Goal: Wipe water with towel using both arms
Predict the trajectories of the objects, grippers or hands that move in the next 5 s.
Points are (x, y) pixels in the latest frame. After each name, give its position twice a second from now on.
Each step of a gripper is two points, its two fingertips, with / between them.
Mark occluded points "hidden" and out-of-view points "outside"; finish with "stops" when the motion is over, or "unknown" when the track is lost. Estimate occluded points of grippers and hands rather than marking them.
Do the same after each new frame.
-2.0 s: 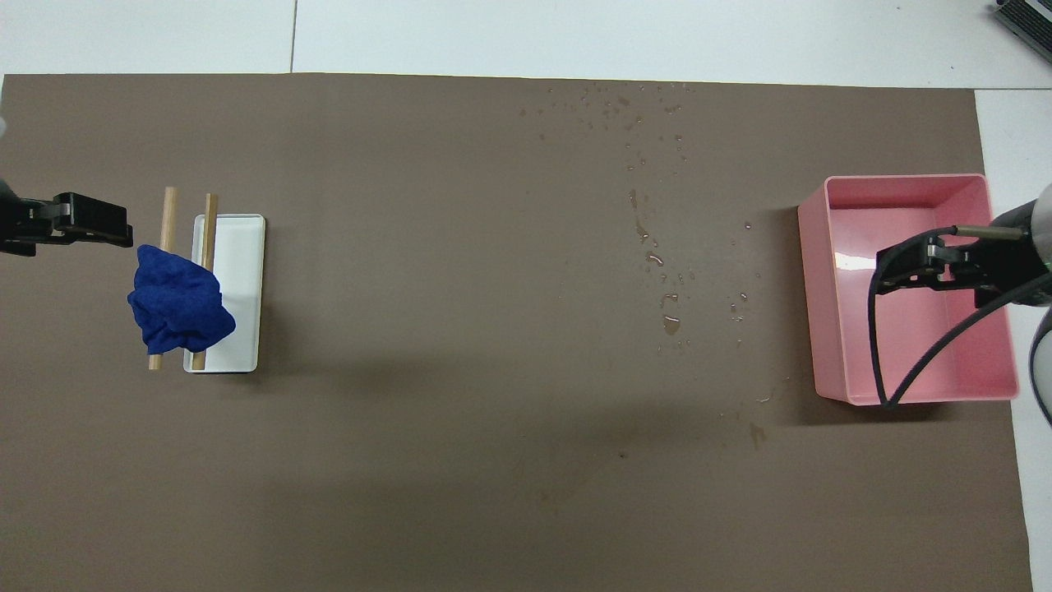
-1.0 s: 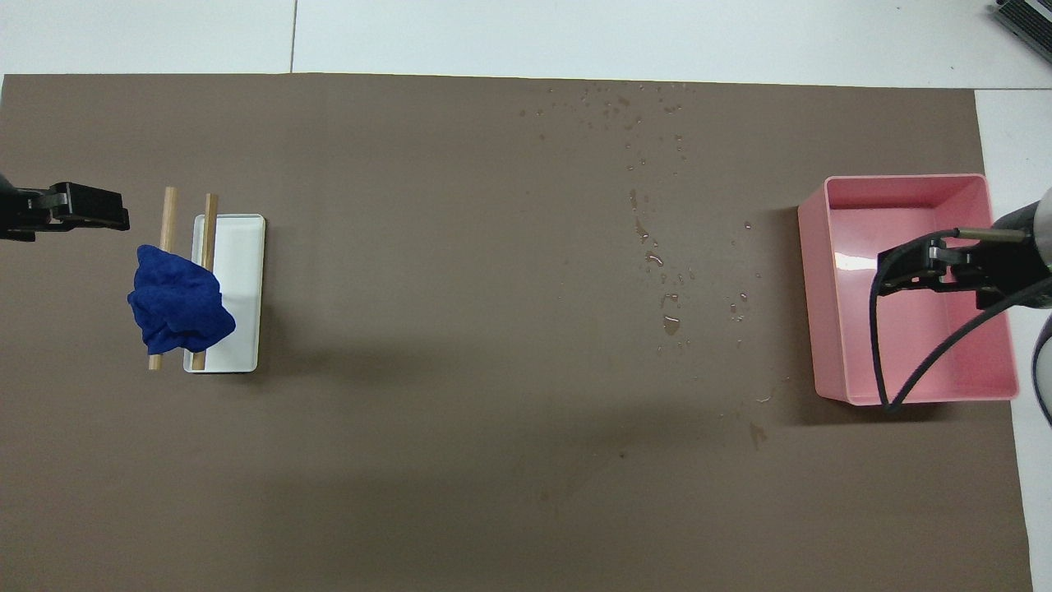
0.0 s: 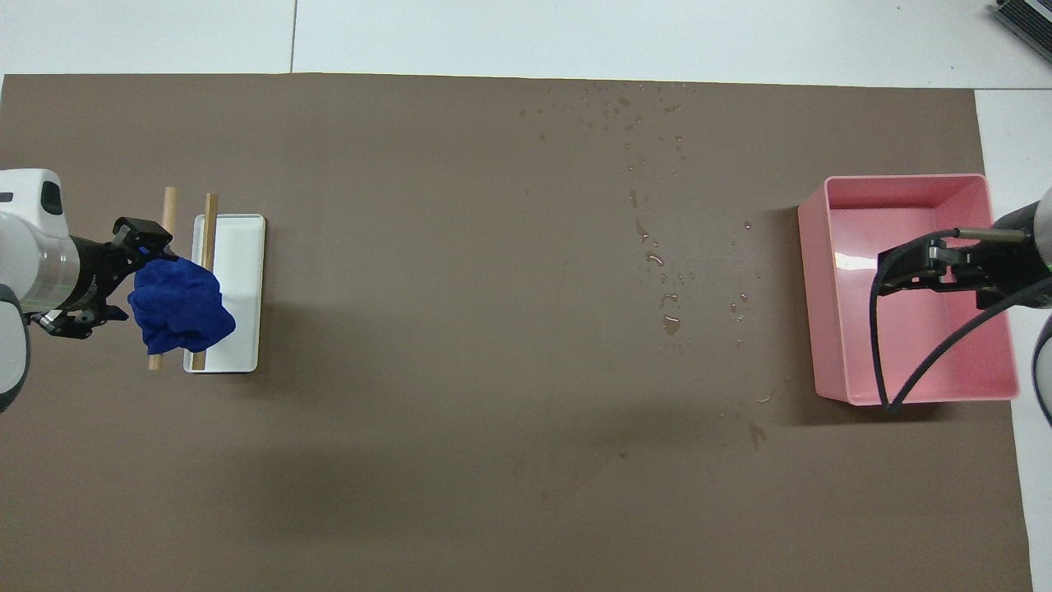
blue towel: (179, 301) (181, 305) (188, 304) (242, 282) (436, 265) (614, 272) (671, 277) (685, 282) (681, 272) (670, 274) (662, 222)
robot's left gripper: (167, 255)/(120, 309) (183, 269)/(144, 321) (167, 291)/(159, 302) (201, 255)/(198, 265) (427, 246)/(428, 258) (596, 243)/(599, 256) (655, 272)/(658, 285) (664, 275)/(667, 288) (663, 267)/(667, 281) (578, 205)/(604, 283) (419, 174)/(441, 271)
robot's right gripper: (977, 298)/(883, 286) (977, 298)/(883, 286) (975, 298)/(881, 286) (967, 298)/(874, 284) (855, 313)/(783, 259) (727, 342)/(683, 257) (697, 309)/(671, 217) (686, 304)/(664, 224) (673, 277)/(667, 252) (671, 270)/(667, 253) (706, 209)/(702, 193)

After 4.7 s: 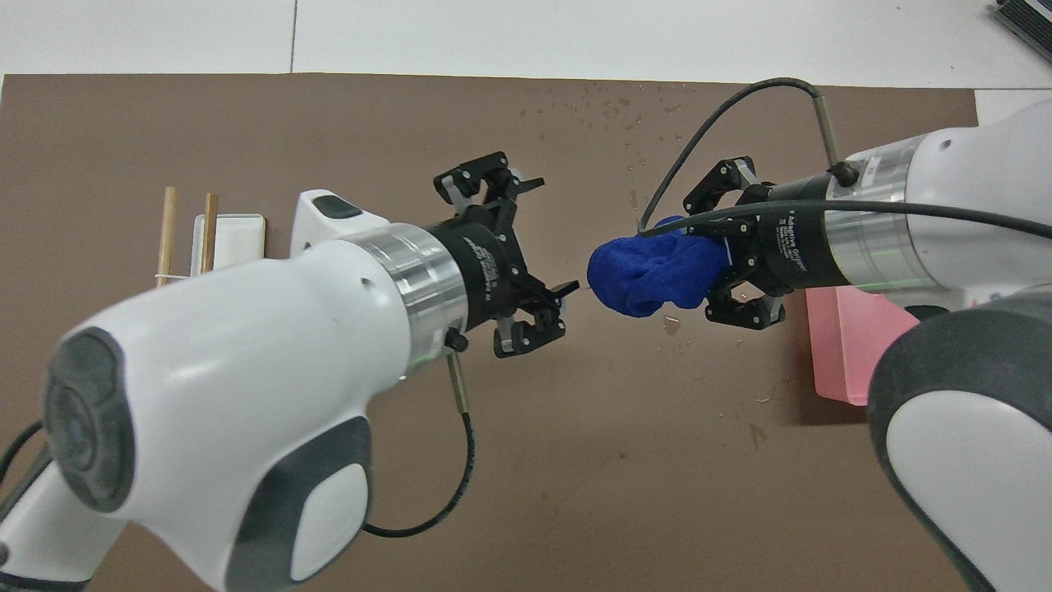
blue towel: (656, 271) (667, 178) (663, 110) (648, 105) (642, 123) (650, 170) (670, 258) (689, 311) (715, 342) (868, 300) (930, 290)
robot's left gripper: (483, 171)/(518, 267) (368, 174)/(379, 269) (227, 214)/(199, 298) (140, 263)/(68, 318) (133, 276)/(44, 316) (139, 265)/(50, 276) (159, 260)/(75, 257) (167, 286)/(82, 281) (152, 285)/(68, 277) (155, 280)/(70, 271) (172, 281)/(87, 270)
robot's right gripper: (688, 253)/(684, 236) (703, 165)/(699, 150) (678, 85)/(673, 74) (652, 102)/(646, 93) (637, 139)/(632, 130) (644, 177)/(640, 170) (662, 273)/(661, 272) (690, 348)/(689, 347) (751, 325)/(751, 325) (881, 286)/(881, 286) (913, 287)/(913, 287)

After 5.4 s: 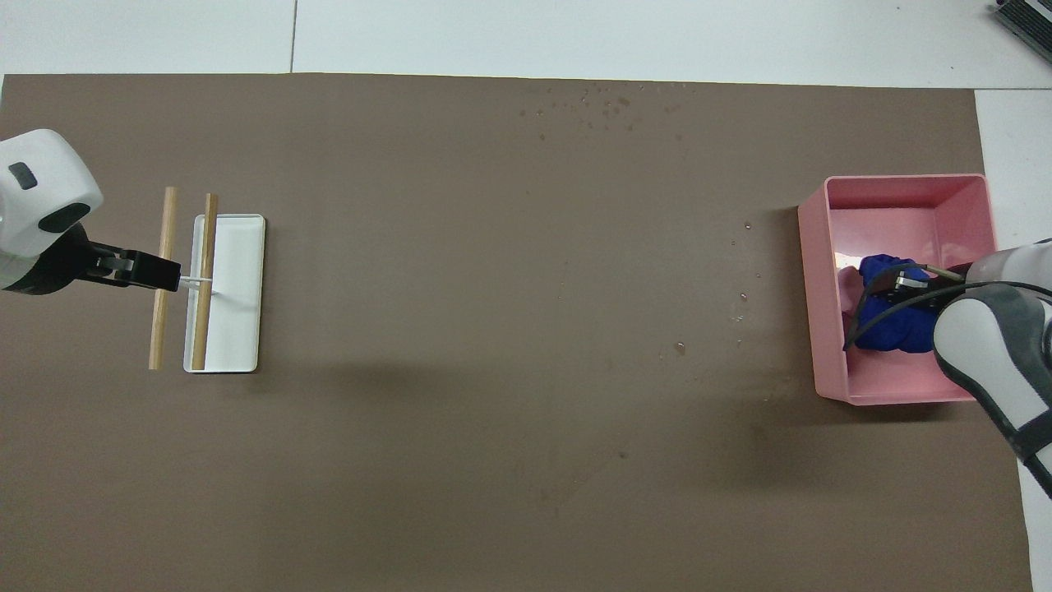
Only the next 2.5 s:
robot's right gripper: (891, 305)/(887, 303) (950, 288)/(900, 279) (978, 265)/(901, 259) (954, 268)/(863, 251) (973, 275)/(882, 264) (966, 279)/(875, 269)

